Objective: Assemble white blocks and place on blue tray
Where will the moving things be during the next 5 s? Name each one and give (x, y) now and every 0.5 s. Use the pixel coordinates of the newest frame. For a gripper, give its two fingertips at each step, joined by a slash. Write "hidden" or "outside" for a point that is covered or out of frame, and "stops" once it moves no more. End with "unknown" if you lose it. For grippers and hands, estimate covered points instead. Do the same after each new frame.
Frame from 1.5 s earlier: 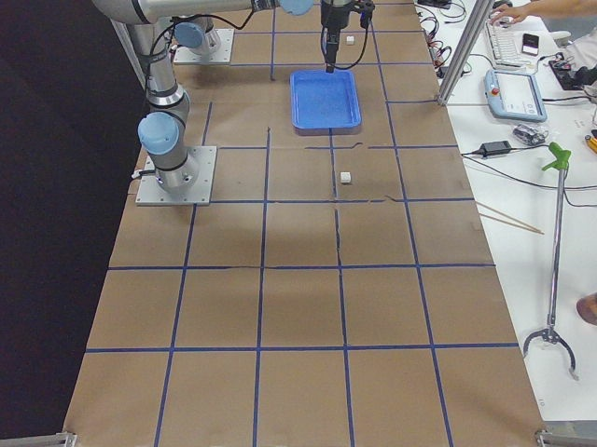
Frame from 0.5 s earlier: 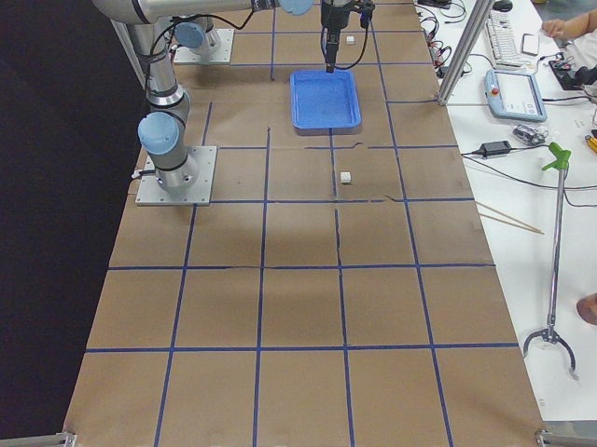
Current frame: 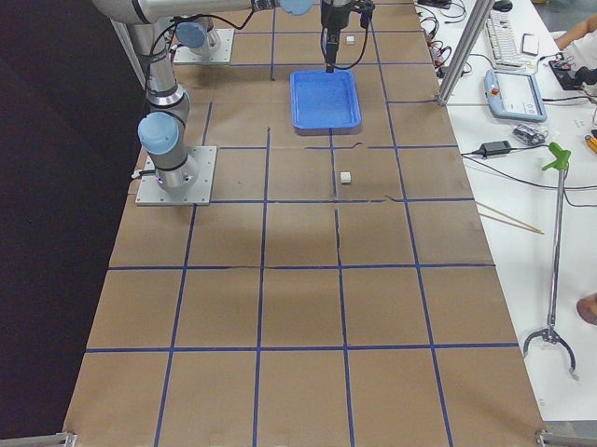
small white block: (350, 40) (350, 40) (350, 40) (350, 40) hidden hidden hidden hidden hidden (326, 85) (320, 95)
robot's left gripper: outside outside (347, 7)/(350, 17) (348, 26)/(349, 36) (350, 33)/(351, 43) (349, 39)/(349, 45) (351, 36)/(350, 40) (351, 42)/(346, 45) (344, 64)/(336, 65) (331, 84)/(323, 83) (322, 98)/(314, 97)
robot's right gripper: (332, 55)/(329, 72) (332, 55)/(330, 72) (331, 56)/(334, 74) (330, 64)/(341, 82) (330, 74)/(348, 90) (328, 88)/(354, 101) (330, 117)/(360, 124) (342, 135)/(370, 135) (349, 155)/(376, 154) (342, 167)/(368, 167) (339, 171)/(364, 169)

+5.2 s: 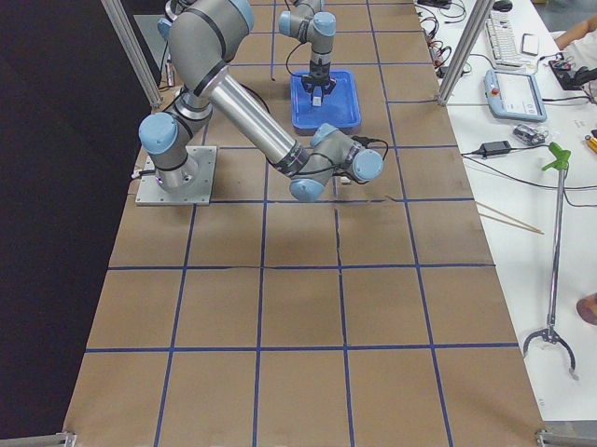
robot's left gripper: (321, 101)/(313, 100) (330, 95)/(309, 94) (333, 54)/(310, 55) (319, 5)/(297, 8) outside outside outside stops
robot's right gripper: (337, 172)/(362, 170) (337, 178)/(361, 175) (336, 179)/(359, 177) (341, 178)/(354, 177) (345, 176)/(354, 175) (348, 157)/(357, 156) (337, 120)/(347, 120) (329, 102)/(338, 103) (321, 101)/(330, 101) (317, 105)/(325, 105) (315, 108)/(323, 109)

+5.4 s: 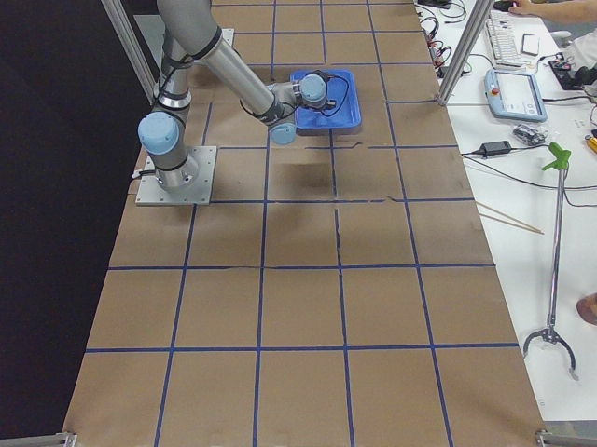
robot's right gripper: (315, 108)/(323, 108) (313, 107)/(321, 107) (313, 107)/(321, 107) (313, 107)/(321, 107) (314, 109)/(322, 109) (314, 108)/(322, 109) (313, 108)/(324, 109) (311, 107)/(326, 108) (315, 102)/(336, 105) (316, 95)/(337, 103) (322, 86)/(338, 101)

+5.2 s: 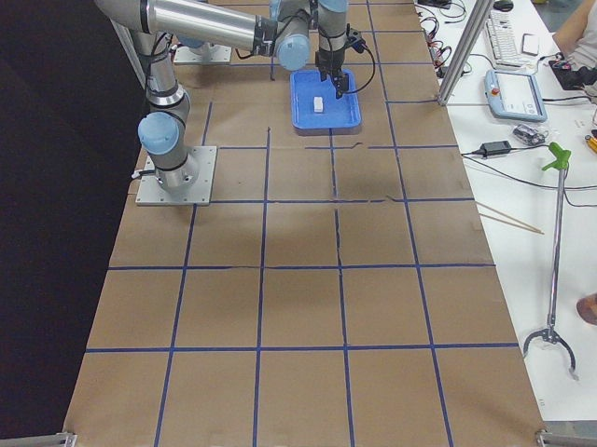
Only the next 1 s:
robot's right gripper: (325, 80)/(338, 97) (327, 64)/(330, 83) (326, 59)/(327, 78)

